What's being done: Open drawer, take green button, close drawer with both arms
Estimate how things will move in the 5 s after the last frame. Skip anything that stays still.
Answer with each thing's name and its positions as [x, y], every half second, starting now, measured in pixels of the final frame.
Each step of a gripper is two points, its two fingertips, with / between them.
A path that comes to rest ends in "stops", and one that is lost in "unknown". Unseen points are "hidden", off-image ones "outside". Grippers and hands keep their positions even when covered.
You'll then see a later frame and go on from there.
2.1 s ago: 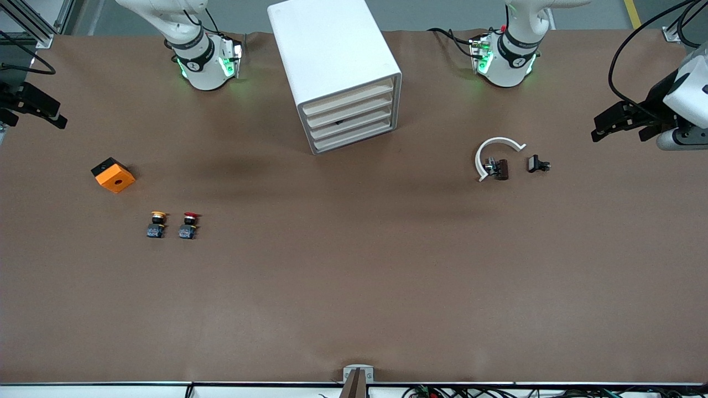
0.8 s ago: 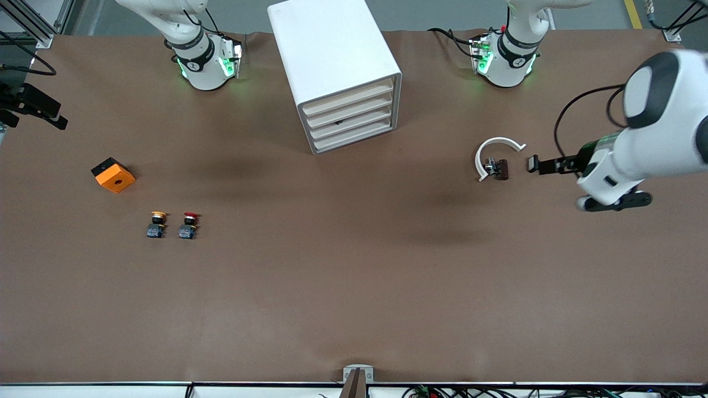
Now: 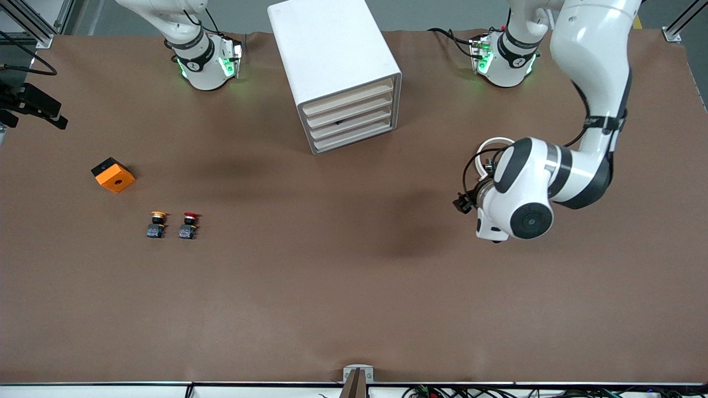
white drawer: [340, 94] [340, 94] [340, 94] [340, 94] [340, 94] [340, 94] [340, 94] [341, 96] [344, 105] [348, 114] [355, 132]
green push button: hidden hidden hidden hidden hidden hidden hidden hidden hidden [350, 132] [357, 148]
robot's left gripper: [461, 195]/[487, 175] [422, 190]/[440, 165] [398, 183]/[407, 156] [384, 176]/[386, 152] [369, 151]/[371, 129] [371, 129]/[373, 115] [371, 121]/[373, 107] [370, 115]/[371, 107] [370, 115]/[370, 111] [375, 130]/[375, 126] [386, 156]/[386, 151]
robot's right gripper: [18, 123]/[64, 125] [19, 123]/[65, 124] [19, 123]/[65, 124] [20, 123]/[67, 124] [23, 123]/[70, 124] [26, 122]/[73, 123] [28, 122]/[75, 122] [28, 122]/[75, 123] [26, 122]/[73, 122] [28, 123]/[75, 124] [40, 135]/[85, 135]

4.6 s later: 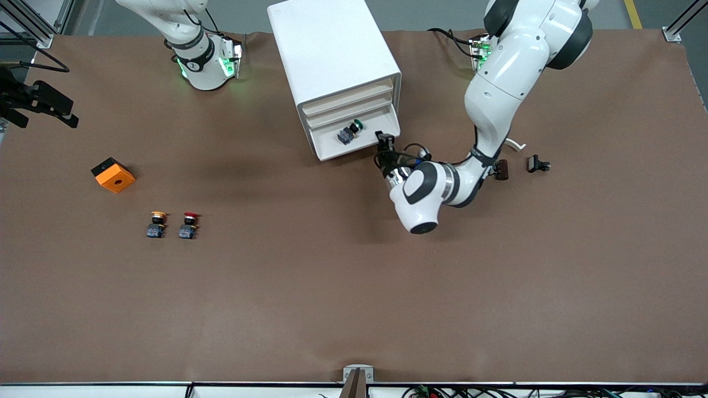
white drawer: [348, 116] [357, 136] [363, 150] stops
green push button: [350, 132] [359, 152] [365, 167] [365, 168] stops
robot's left gripper: [377, 136]/[377, 132] [387, 160]/[387, 156] [392, 170]/[392, 165] [393, 181]/[393, 162] [399, 198]/[400, 173] [416, 214]/[425, 186] [441, 220]/[463, 198] [478, 224]/[508, 211] [538, 219]/[570, 211] [558, 199]/[592, 193] [575, 184]/[613, 178]
robot's right gripper: [28, 124]/[75, 124] [48, 142]/[92, 141] [72, 174]/[113, 172] [102, 174]/[141, 181] [188, 157]/[223, 175] [278, 161]/[304, 183] [329, 159]/[351, 181] [338, 163]/[359, 183] [345, 163]/[366, 183] [350, 166]/[367, 181] [357, 171]/[366, 179]

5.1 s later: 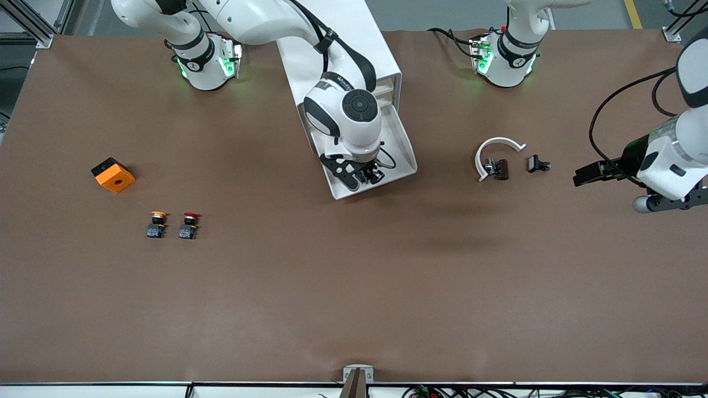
white drawer: [363, 151] [363, 151] [363, 151] [363, 151] [363, 151] [363, 151] [363, 151] [363, 151] [363, 151] [360, 144] [356, 136]
green push button: [371, 170] [346, 191] [279, 202] [236, 213] [225, 220] [223, 223] [223, 224] stops
robot's left gripper: [576, 183]/[615, 177] [585, 173]/[625, 167] [596, 165]/[638, 159] [597, 168]/[639, 162] [591, 172]/[633, 166] [523, 208]/[558, 200] [441, 220]/[471, 207] [399, 224]/[428, 213] [360, 210]/[387, 200] [348, 203]/[374, 193] [336, 191]/[362, 181]
robot's right gripper: [358, 172]/[367, 180] [333, 191]/[344, 200] [258, 211]/[272, 217] [223, 224]/[237, 227] [219, 229]/[232, 231] [215, 229]/[228, 230] [215, 230]/[228, 232] [215, 232]/[227, 233] [205, 236]/[217, 237] [209, 235]/[222, 237] [207, 236]/[224, 238]

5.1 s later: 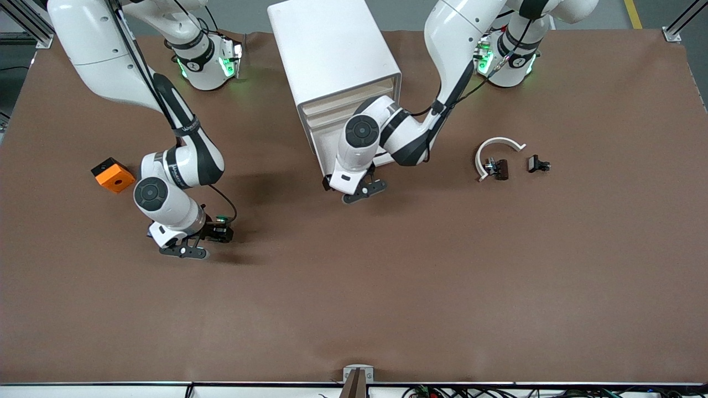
white drawer: [355, 134] [344, 105] [340, 94] stops
robot's left gripper: [333, 188]/[359, 177] [321, 166]/[347, 157] [316, 156]/[342, 147] [313, 151]/[338, 141] [311, 149]/[336, 138] [325, 172]/[350, 158] [365, 193]/[393, 178] [405, 194]/[438, 179] [469, 195]/[507, 187] [511, 182]/[554, 179] [585, 180]/[630, 183]
robot's right gripper: [204, 237]/[225, 239] [176, 229]/[208, 233] [146, 203]/[182, 208] [68, 179]/[112, 179] [45, 177]/[90, 177] [27, 177]/[75, 178] [22, 172]/[68, 173] outside/[43, 147] [3, 140]/[49, 138] [12, 134]/[58, 131] [17, 128]/[62, 126]

